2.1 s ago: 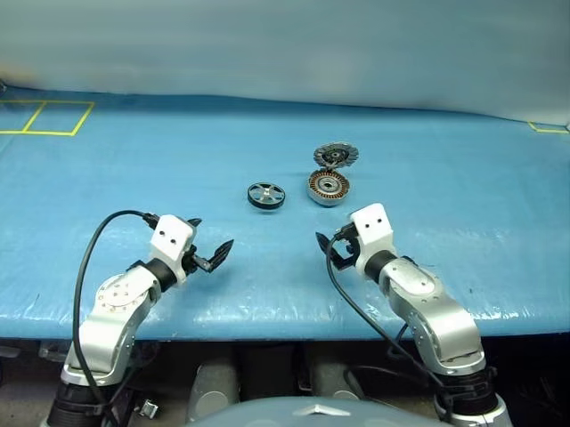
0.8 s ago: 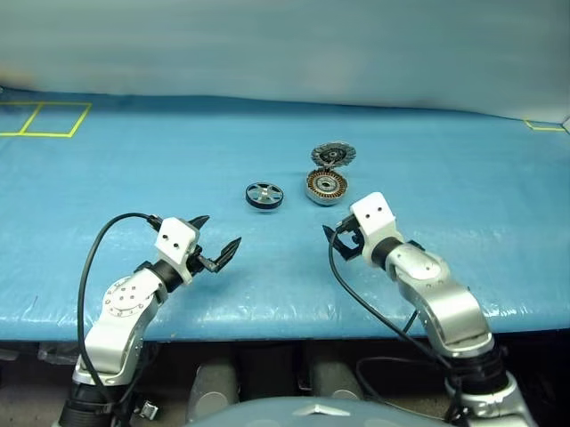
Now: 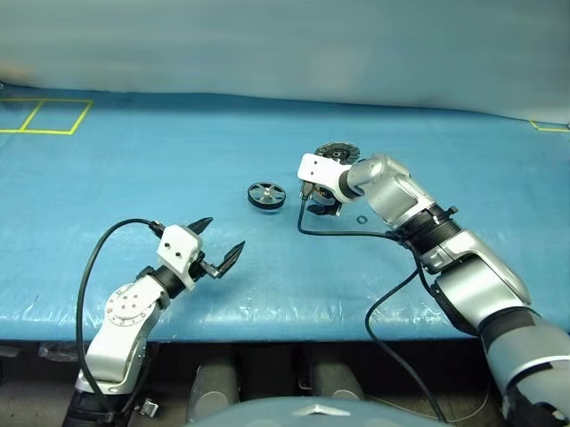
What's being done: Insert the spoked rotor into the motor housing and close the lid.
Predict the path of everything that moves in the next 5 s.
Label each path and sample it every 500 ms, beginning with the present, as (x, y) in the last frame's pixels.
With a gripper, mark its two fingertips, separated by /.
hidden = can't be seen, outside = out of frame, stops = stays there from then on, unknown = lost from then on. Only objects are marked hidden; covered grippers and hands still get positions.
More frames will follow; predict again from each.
motor housing with copper coils: (328, 188) (328, 188) (328, 188) (326, 189) (324, 192) (322, 194) (297, 236) (283, 249) (268, 254) (273, 254) (273, 254)
round metal housing lid: (335, 155) (335, 155) (335, 155) (334, 157) (333, 159) (332, 161) (307, 207) (295, 221) (269, 221) stops
left gripper: (213, 218)/(245, 241) (213, 220)/(245, 243) (213, 222)/(245, 244) (211, 222)/(244, 244) (209, 222)/(243, 244) (208, 222)/(241, 244) (215, 240)/(245, 263) (213, 241)/(243, 263) (214, 240)/(244, 262) stops
right gripper: (306, 208)/(319, 179) (319, 209)/(329, 178) (314, 208)/(325, 177) (312, 208)/(325, 178) (311, 208)/(326, 179) (310, 208)/(328, 181) (284, 254)/(305, 222) (270, 268)/(293, 236) (249, 278)/(274, 242) (283, 250)/(308, 229) (336, 229)/(356, 223)

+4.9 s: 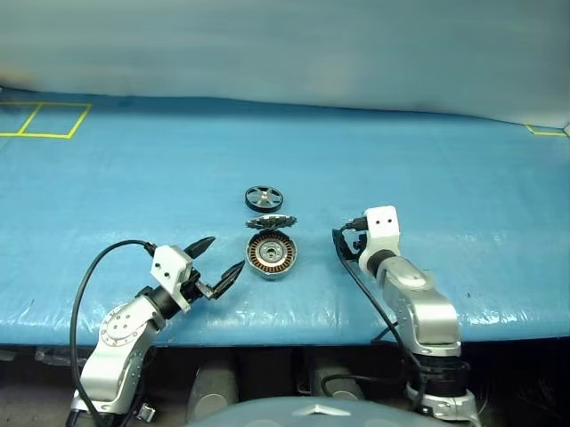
right gripper: (333, 230)/(354, 224) (346, 222)/(362, 221) (352, 224)/(357, 223) (315, 251)/(319, 248) (270, 254)/(274, 250) (262, 252)/(266, 249) (267, 254)/(271, 250) stops

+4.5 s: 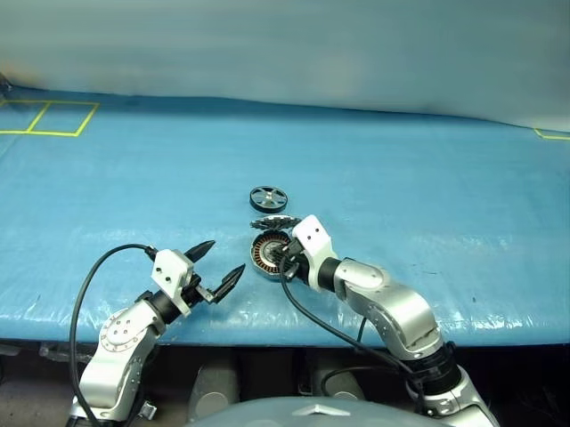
left gripper: (216, 241)/(246, 264) (216, 241)/(246, 264) (216, 241)/(247, 263) (216, 241)/(247, 263) (216, 239)/(247, 262) (216, 239)/(247, 262) (216, 240)/(246, 262) (216, 240)/(246, 262) (214, 240)/(243, 263) (178, 231)/(203, 255) (201, 188)/(218, 212)
right gripper: (272, 254)/(274, 250) (270, 253)/(273, 250) (268, 253)/(271, 249) (263, 258)/(276, 243) (272, 249)/(274, 246) (271, 254)/(273, 250) (271, 252)/(273, 248) (271, 253)/(273, 249) (268, 249)/(271, 246) (290, 254)/(292, 250) (301, 251)/(303, 248)

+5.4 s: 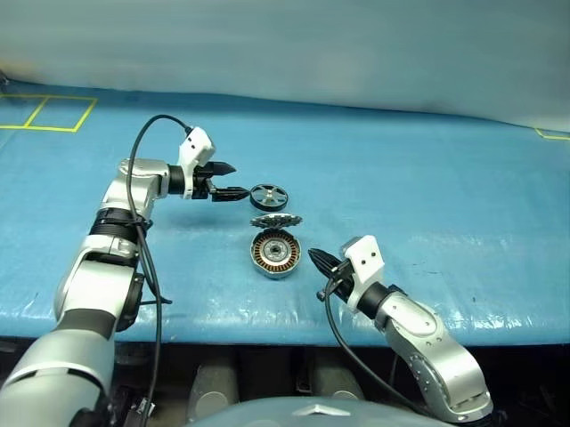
spoked rotor: (265, 197) (265, 197) (265, 197) (267, 198) (266, 197) (267, 196) (253, 200) (216, 211) (224, 242) (262, 249) (279, 242)
left gripper: (236, 170)/(250, 192) (248, 173)/(262, 194) (261, 174)/(274, 195) (259, 185)/(271, 206) (257, 189)/(268, 210) (259, 193)/(266, 206) (244, 199)/(250, 208) (208, 210)/(212, 219) (215, 238)/(218, 250) (252, 242)/(254, 256) (269, 234)/(272, 248)
right gripper: (308, 252)/(310, 249) (309, 251)/(310, 248) (308, 250)/(311, 247) (308, 249)/(310, 247) (307, 249)/(310, 246) (307, 248)/(309, 246) (304, 248)/(307, 245) (302, 246)/(304, 243) (303, 257)/(305, 254) (304, 267)/(307, 264) (305, 268)/(307, 266)

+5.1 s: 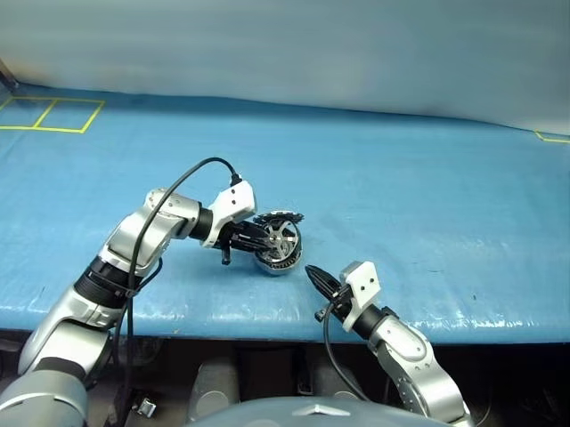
left gripper: (269, 234)/(272, 246) (268, 237)/(270, 250) (265, 230)/(270, 258) (268, 256)/(272, 271) (257, 270)/(259, 275) (244, 269)/(246, 273) (234, 267)/(237, 270) (215, 237)/(217, 240) (211, 197)/(213, 200) (260, 187)/(261, 190) (282, 214)/(282, 219)
right gripper: (305, 268)/(307, 265) (305, 267)/(308, 264) (306, 266)/(309, 263) (314, 261)/(316, 258) (302, 248)/(305, 246) (282, 246)/(285, 243) (265, 243)/(267, 240) (277, 258)/(280, 256) (291, 277)/(293, 274) (301, 284)/(304, 281) (303, 282)/(305, 279)

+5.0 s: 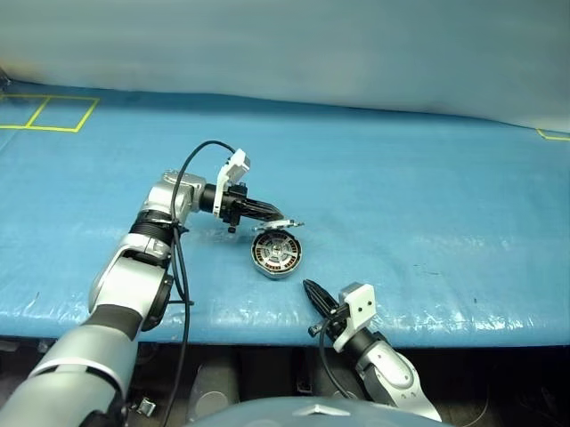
round metal housing lid: (278, 225) (280, 249) (280, 248) (279, 247) (277, 248) (274, 249) (271, 249) stops
left gripper: (282, 214)/(282, 219) (267, 246)/(267, 251) (266, 248)/(266, 252) (244, 252)/(246, 255) (221, 250)/(224, 251) (226, 249)/(230, 251) (224, 249)/(228, 251) (224, 250)/(227, 252) (224, 249)/(227, 251) (224, 248)/(228, 249) (233, 227)/(235, 230)
right gripper: (303, 282)/(305, 279) (305, 275)/(308, 272) (317, 244)/(321, 242) (293, 216)/(319, 206) (265, 236)/(297, 217) (256, 257)/(287, 236) (255, 253)/(282, 233) stops

